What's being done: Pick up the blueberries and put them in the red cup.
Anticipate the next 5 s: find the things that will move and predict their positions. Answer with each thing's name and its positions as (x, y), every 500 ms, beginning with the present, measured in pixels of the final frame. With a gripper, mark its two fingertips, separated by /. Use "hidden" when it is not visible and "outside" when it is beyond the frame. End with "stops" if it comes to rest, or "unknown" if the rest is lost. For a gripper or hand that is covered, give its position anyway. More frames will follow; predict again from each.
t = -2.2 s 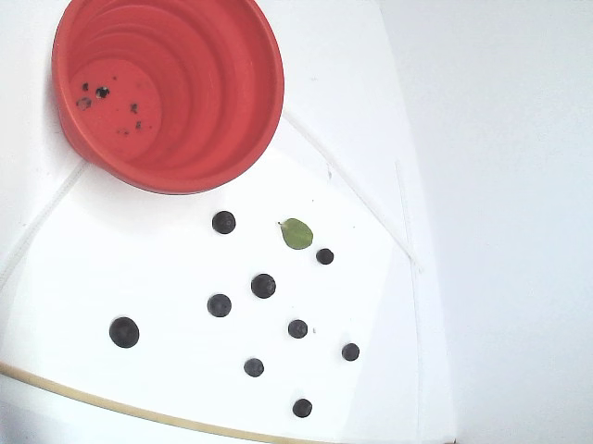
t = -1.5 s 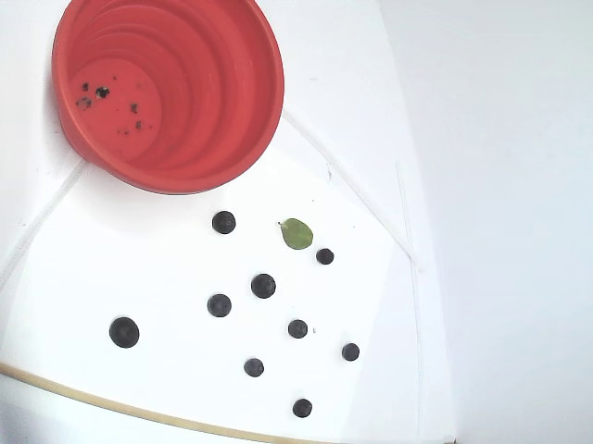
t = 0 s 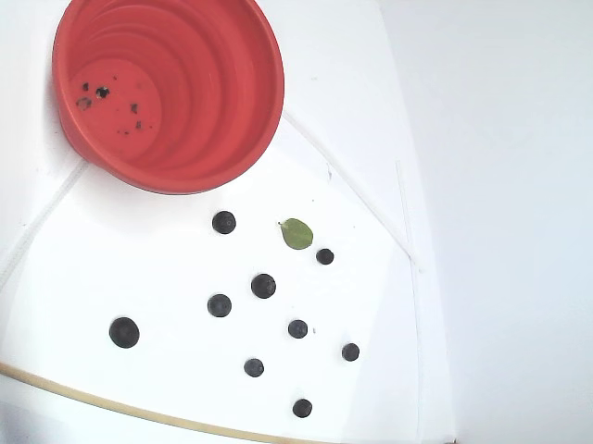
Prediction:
black gripper with pink tips: outside outside outside outside outside outside (369, 403)/(408, 412) (342, 389)/(380, 395) (315, 375)/(352, 378) (289, 369)/(327, 372) (263, 370)/(300, 372)

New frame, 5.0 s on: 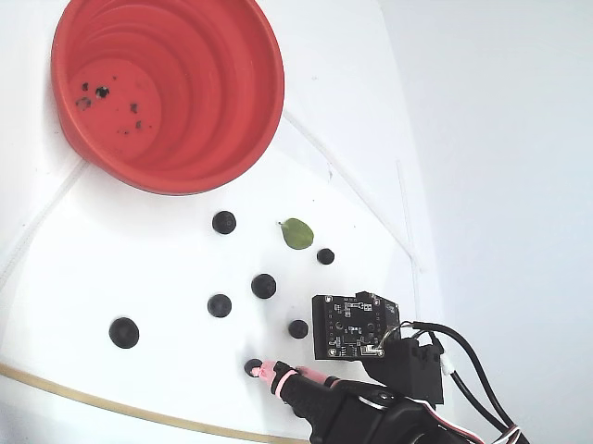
small blueberry: (254, 367) (254, 367) (254, 367) (254, 367) (261, 366) (268, 364) (279, 353) (290, 331) (292, 310) (294, 277) (296, 228)
black gripper with pink tips: (261, 370)/(298, 372) (251, 369)/(288, 370) (240, 368)/(279, 369) (230, 366)/(269, 367) (237, 363)/(274, 364) (245, 361)/(279, 361) (256, 350)/(290, 349) (266, 329)/(303, 328) (268, 306)/(307, 305) (265, 273)/(309, 272) (263, 227)/(314, 223)

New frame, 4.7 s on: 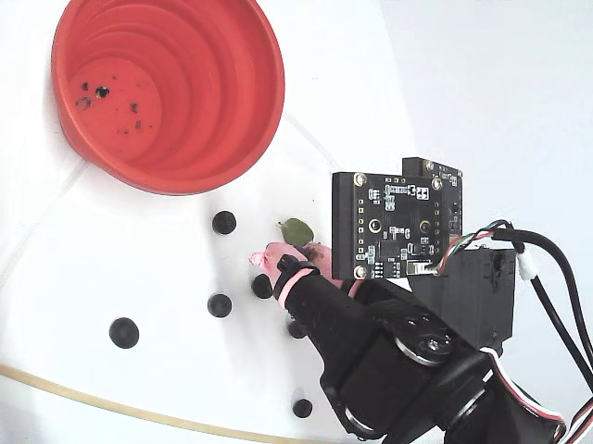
small blueberry: (295, 257) (296, 208) (271, 152) (206, 121) (141, 90) (94, 68) stops
black gripper with pink tips: (264, 254)/(311, 253) (262, 208)/(315, 203) (232, 148)/(290, 146) (232, 139)/(292, 140) (232, 130)/(295, 135) (243, 131)/(306, 138) (268, 165)/(325, 173) (290, 195)/(342, 203) (292, 209)/(340, 219) (260, 225)/(306, 234) (223, 242)/(267, 255)

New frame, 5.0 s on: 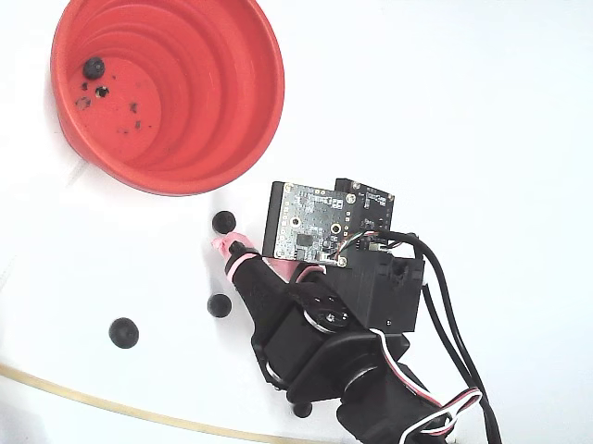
dark blueberry: (223, 222) (223, 222) (223, 222) (223, 222) (223, 222) (223, 222) (225, 222) (228, 223) (240, 225) (261, 228) (286, 228)
black gripper with pink tips: (223, 242)/(267, 255) (209, 241)/(252, 253) (205, 231)/(247, 243) (201, 222)/(243, 234) (195, 217)/(238, 230) (197, 213)/(237, 226) (201, 210)/(239, 225) (204, 211)/(241, 226) (214, 215)/(253, 229) (235, 217)/(273, 230) (259, 218)/(299, 230)

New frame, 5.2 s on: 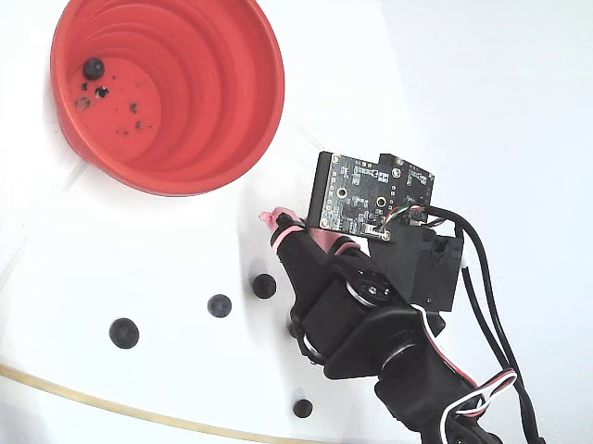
dark blueberry: (296, 228) (302, 206) (312, 186) (303, 168) (254, 149) (186, 129) (119, 110) (86, 95) (79, 88) stops
black gripper with pink tips: (271, 217)/(310, 229) (273, 194)/(316, 203) (283, 173)/(327, 181) (271, 154)/(320, 160) (249, 134)/(303, 141) (229, 113)/(289, 122) (209, 91)/(274, 102) (235, 92)/(298, 104) (278, 115)/(335, 128) (300, 151)/(352, 162) (315, 188)/(363, 198)

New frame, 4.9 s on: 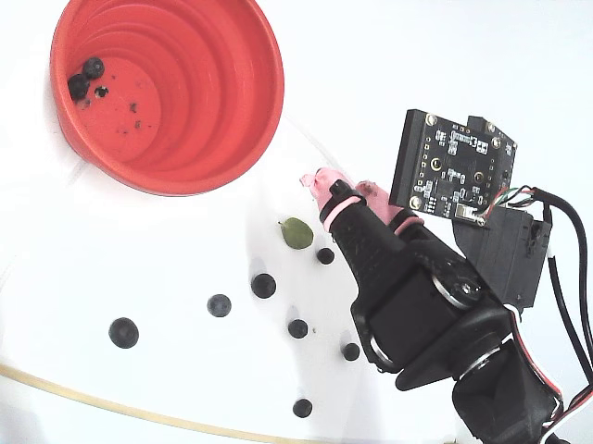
black gripper with pink tips: (317, 179)/(365, 190) (310, 222)/(356, 229) (304, 248)/(349, 255) (300, 265)/(343, 271) (296, 281)/(338, 287) (278, 289)/(319, 297) (256, 296)/(296, 304) (254, 285)/(295, 295) (246, 280)/(288, 291) (239, 278)/(281, 289) (237, 278)/(279, 289)

